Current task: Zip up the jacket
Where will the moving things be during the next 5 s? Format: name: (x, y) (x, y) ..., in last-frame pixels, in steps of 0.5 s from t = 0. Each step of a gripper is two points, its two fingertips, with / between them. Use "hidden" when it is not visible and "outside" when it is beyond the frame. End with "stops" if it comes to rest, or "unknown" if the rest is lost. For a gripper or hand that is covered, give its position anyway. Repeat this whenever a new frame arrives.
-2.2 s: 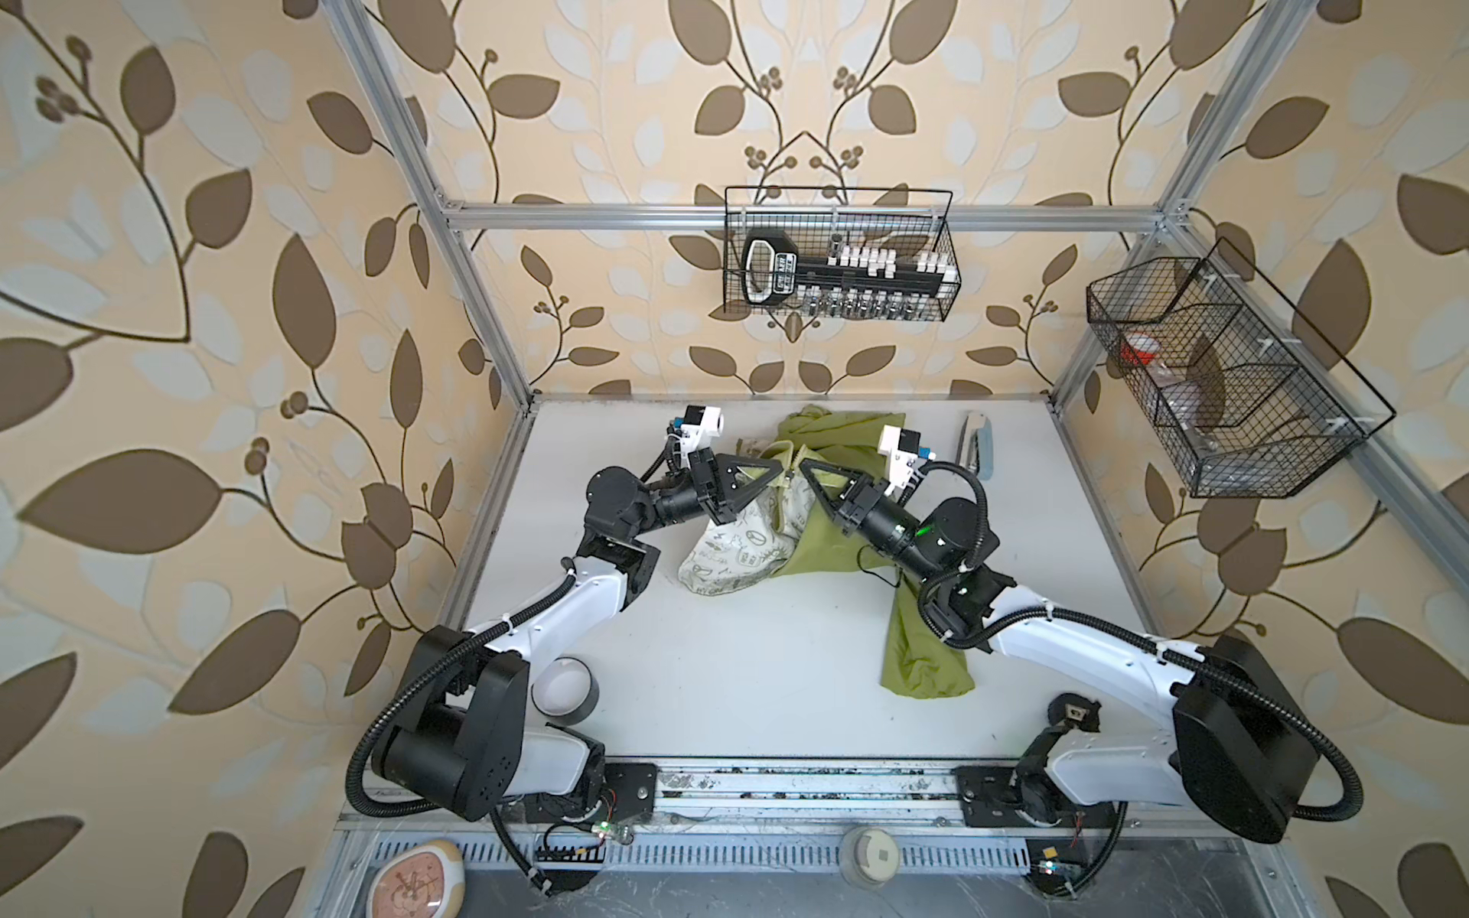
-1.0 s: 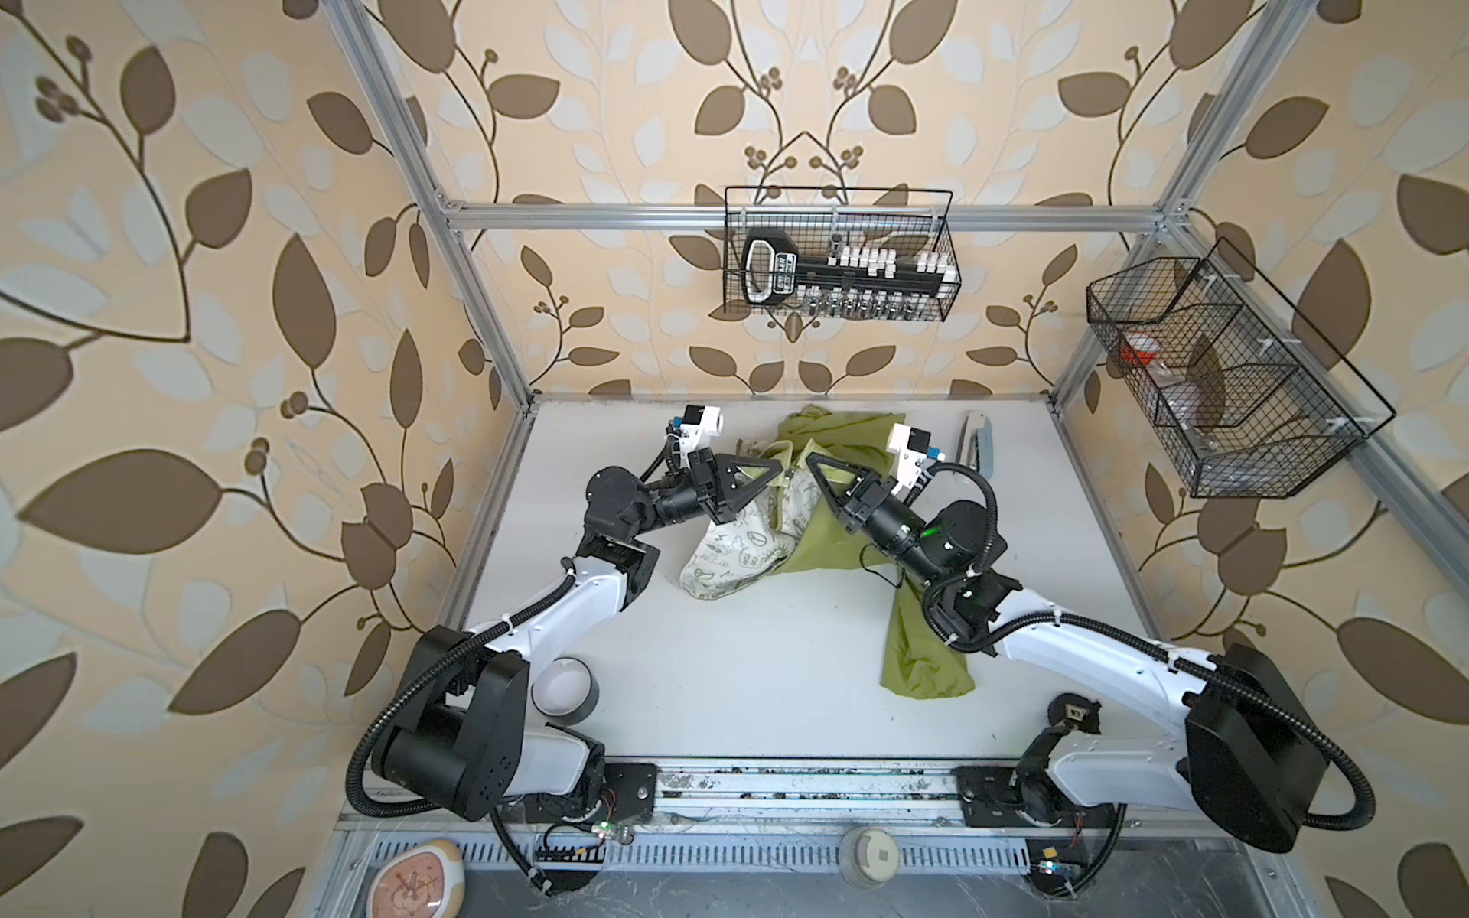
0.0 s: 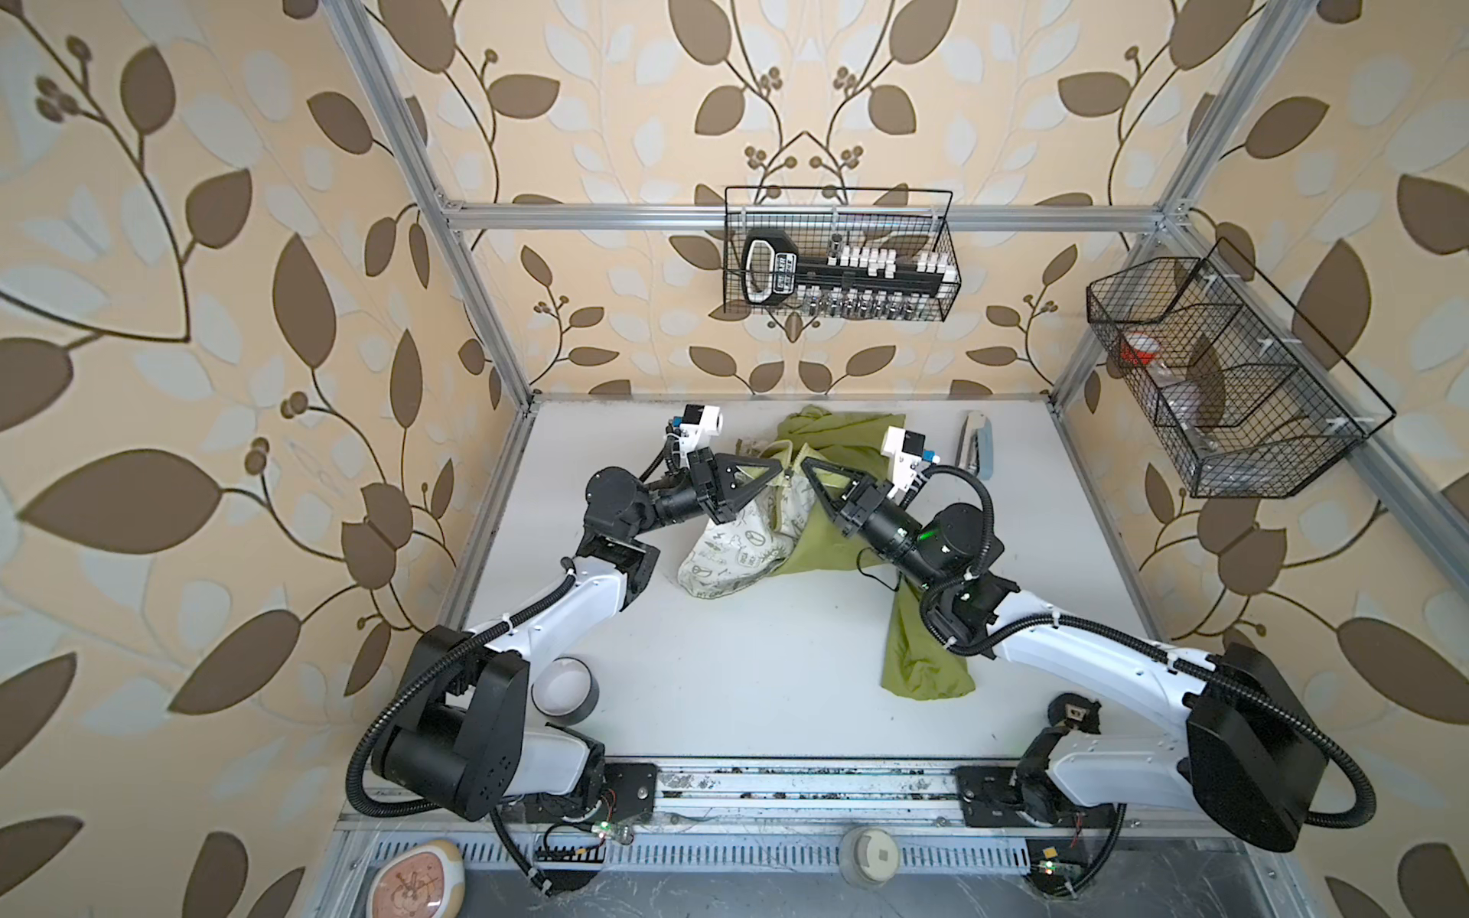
green jacket with patterned lining: (840, 516) (840, 519) (838, 519) (838, 520) (838, 524) (837, 526) (835, 532) (832, 542) stops
robot's left gripper: (781, 467)/(781, 466) (781, 467)/(781, 466) (782, 467)/(782, 466) (783, 468)/(782, 467) (783, 469)/(783, 468) (787, 475)/(787, 474) (785, 482)/(785, 481) (776, 494)/(776, 493) (772, 507)/(772, 506) stops
robot's right gripper: (804, 462)/(804, 463) (801, 467)/(801, 468) (799, 469)/(799, 470) (795, 482)/(795, 483) (793, 487)/(793, 488) (797, 496)/(797, 497) (793, 499)/(793, 500) (782, 508)/(782, 509) (776, 521)/(776, 522) (776, 527)/(776, 528) (777, 543)/(779, 555)

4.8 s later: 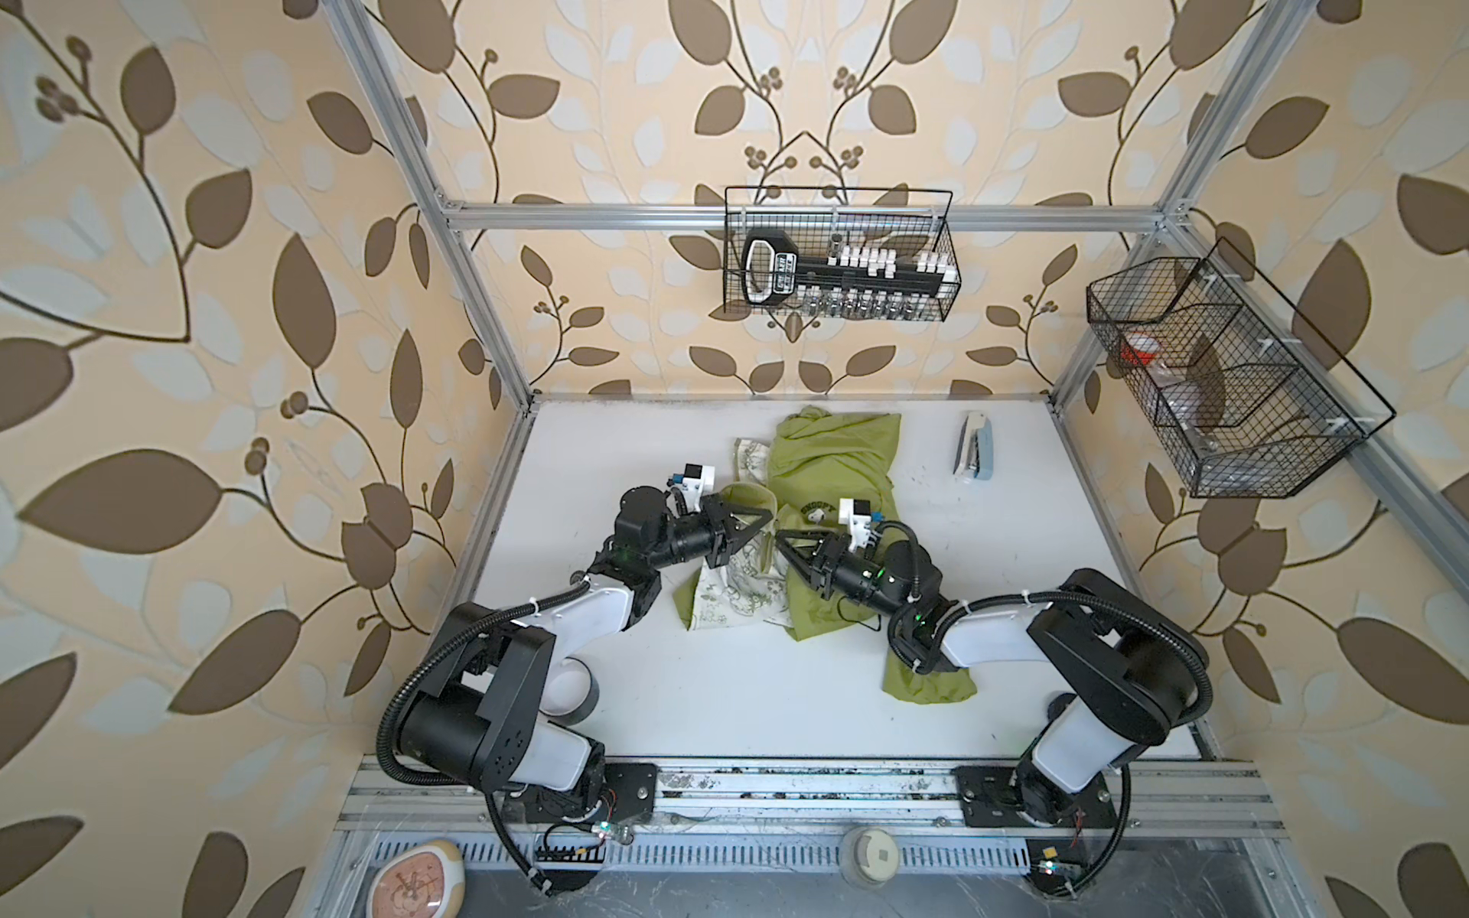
green jacket with patterned lining: (831, 553) (833, 553) (835, 553) (835, 553) (830, 546) (847, 502) (888, 544) (895, 568) stops
robot's left gripper: (772, 517)/(772, 516) (772, 526)/(773, 525) (764, 583)/(764, 582) (762, 599)/(763, 598) (763, 603)/(764, 602) (760, 546)/(761, 545) (777, 508)/(777, 507) (778, 591)/(779, 590) (757, 618)/(772, 603) (747, 624)/(765, 613) (726, 634)/(747, 624)
robot's right gripper: (777, 536)/(777, 543) (810, 546)/(821, 555) (859, 477)/(900, 490) (850, 460)/(894, 473) (842, 464)/(857, 473) (856, 408)/(857, 409) (949, 479)/(949, 481) (955, 516)/(978, 544) (953, 521)/(982, 546) (928, 528)/(959, 549) (921, 529)/(952, 548)

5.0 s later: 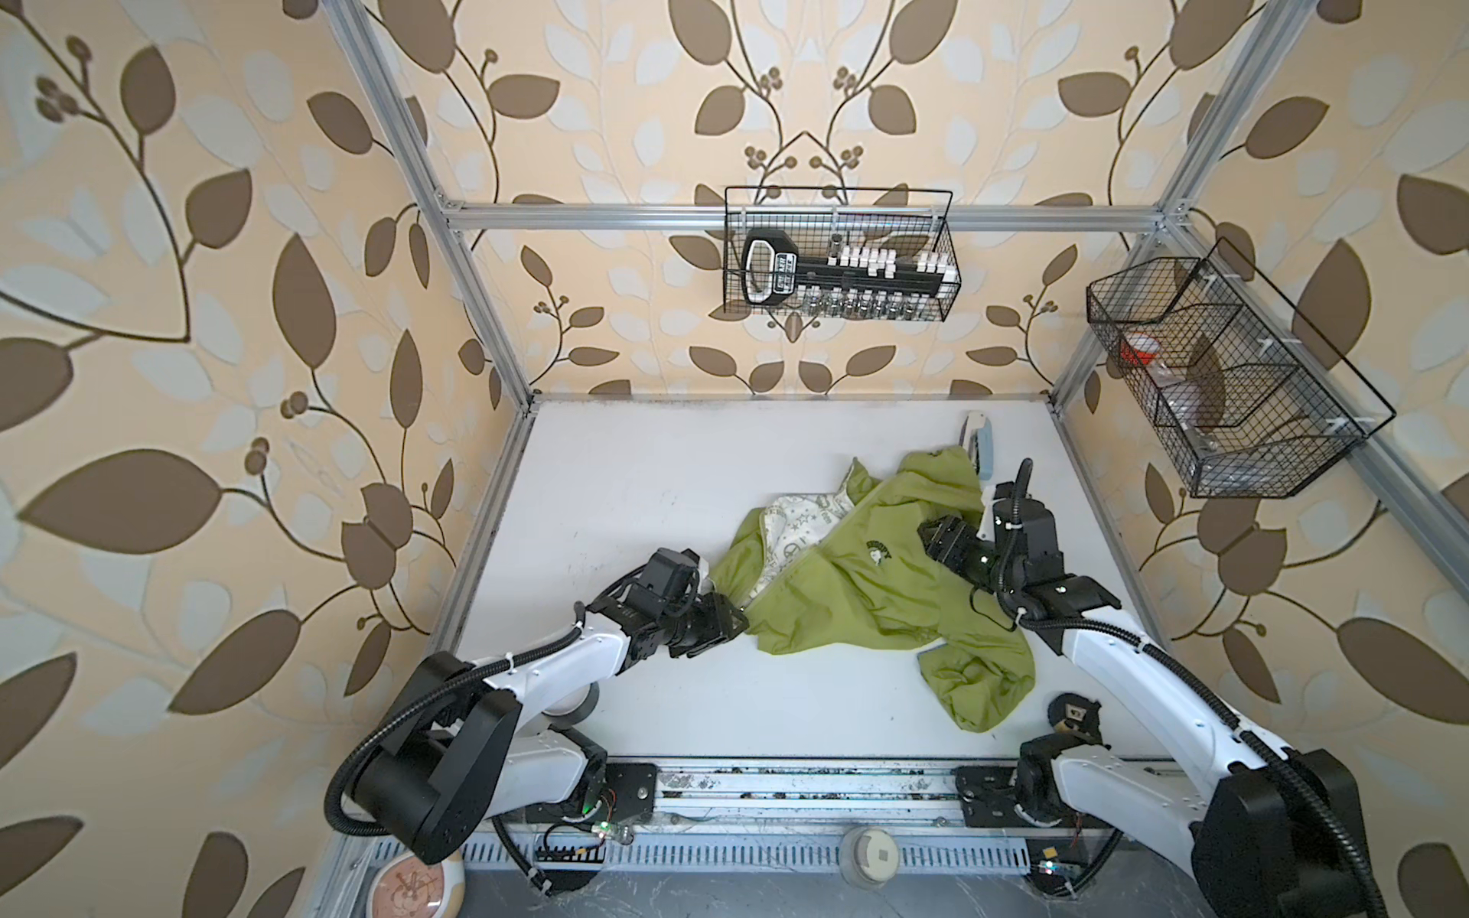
robot's left gripper: (726, 634)/(747, 624) (724, 636)/(745, 620) (725, 618)/(743, 603) (744, 611)/(755, 604) (741, 623)/(747, 618) (745, 603)/(749, 601) (772, 561)/(775, 559) (782, 555)/(784, 553) (783, 554)/(786, 552) (781, 564)/(784, 562) (741, 624)/(745, 621)
robot's right gripper: (921, 529)/(952, 548) (862, 521)/(898, 526) (826, 546)/(864, 545) (829, 544)/(867, 544) (830, 544)/(867, 543) (816, 550)/(850, 546) (813, 553)/(833, 557) (796, 527)/(804, 534) (784, 539)/(791, 553) (785, 544)/(793, 557) (778, 566)/(805, 568)

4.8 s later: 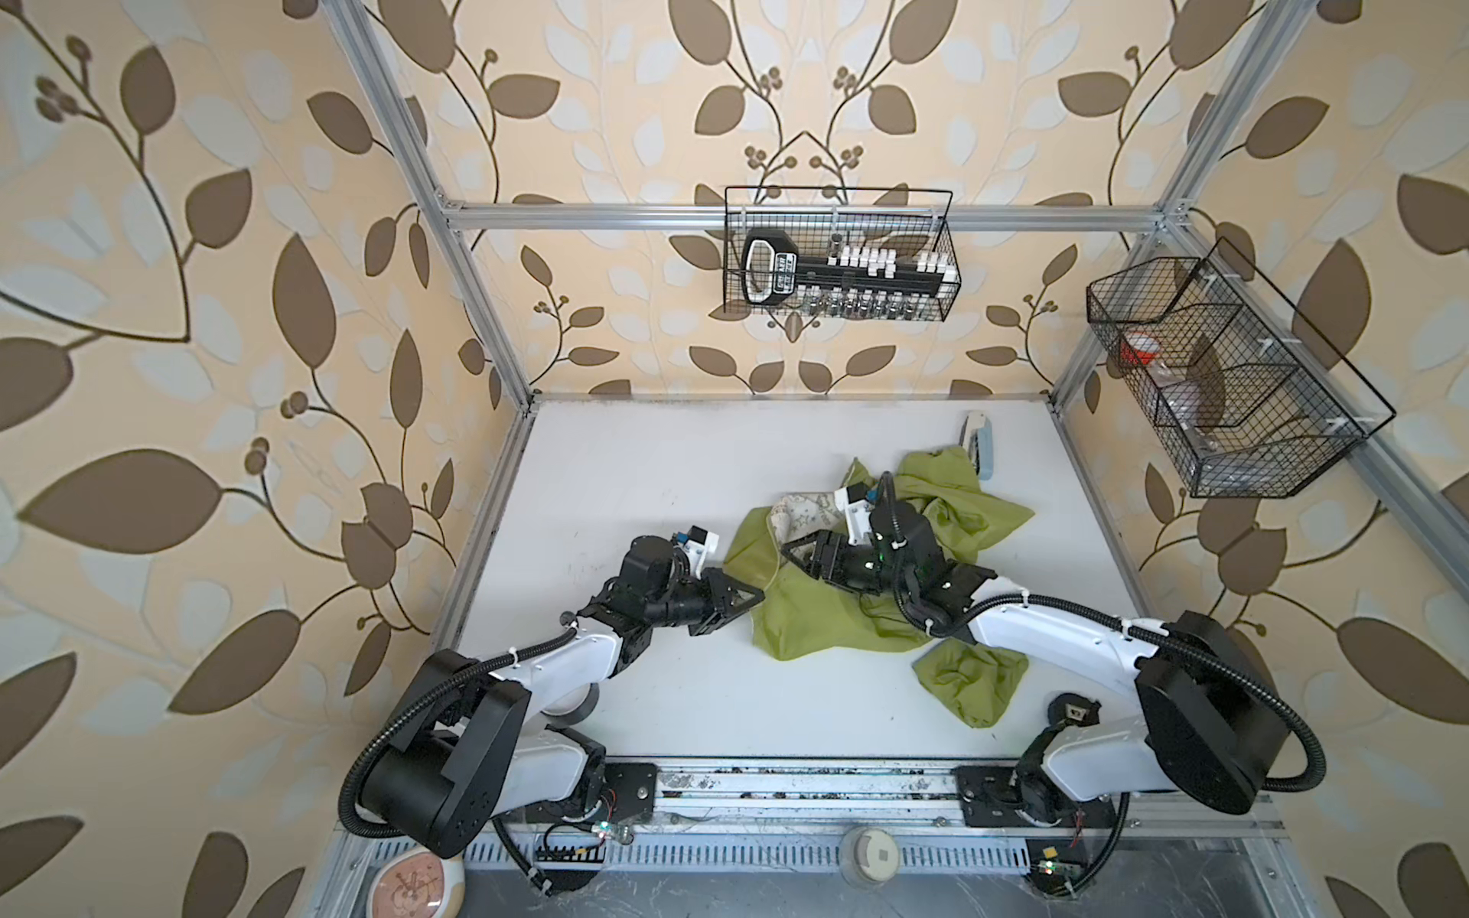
robot's left gripper: (759, 599)/(762, 596) (728, 638)/(732, 634) (713, 645)/(726, 633) (719, 647)/(728, 639) (725, 647)/(732, 640) (731, 636)/(736, 630) (743, 625)/(746, 621) (764, 584)/(766, 582) stops
robot's right gripper: (784, 550)/(804, 558) (784, 595)/(814, 592) (786, 595)/(817, 592) (786, 594)/(816, 592) (786, 594)/(816, 592) (786, 594)/(816, 592) (783, 592)/(811, 588) (787, 575)/(805, 579) (789, 557)/(794, 560) (783, 570)/(787, 575) (775, 567)/(778, 572)

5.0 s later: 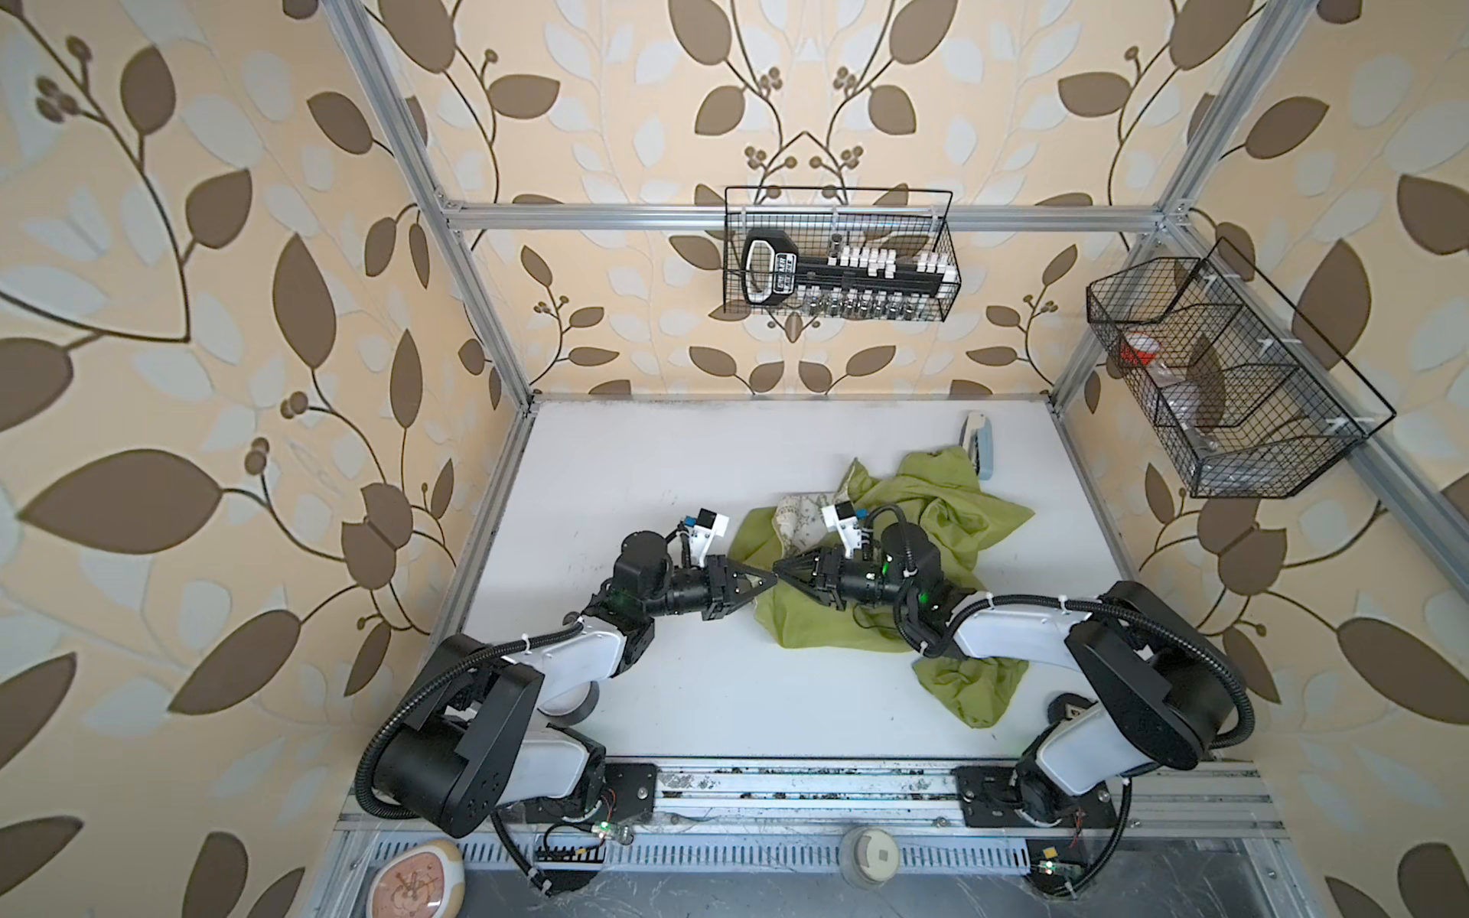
green jacket with patterned lining: (891, 571) (891, 571) (891, 571) (891, 571) (891, 571) (891, 571) (890, 572) (888, 574) (887, 573) (887, 569) (886, 532)
robot's left gripper: (773, 582)/(775, 580) (773, 583)/(775, 580) (773, 583)/(775, 581) (774, 584)/(775, 582) (769, 586)/(775, 577) (767, 589)/(772, 583) (764, 597)/(768, 593) (761, 602)/(762, 601) (758, 602)/(759, 601) (749, 592)/(750, 591) (783, 435)/(784, 434)
robot's right gripper: (774, 567)/(777, 572) (774, 574)/(776, 578) (775, 574)/(776, 576) (775, 575)/(775, 576) (779, 580)/(779, 581) (779, 581)/(780, 582) (775, 576)/(776, 576) (775, 580)/(776, 581) (791, 570)/(792, 571) (802, 552)/(803, 553) (839, 418)/(840, 419)

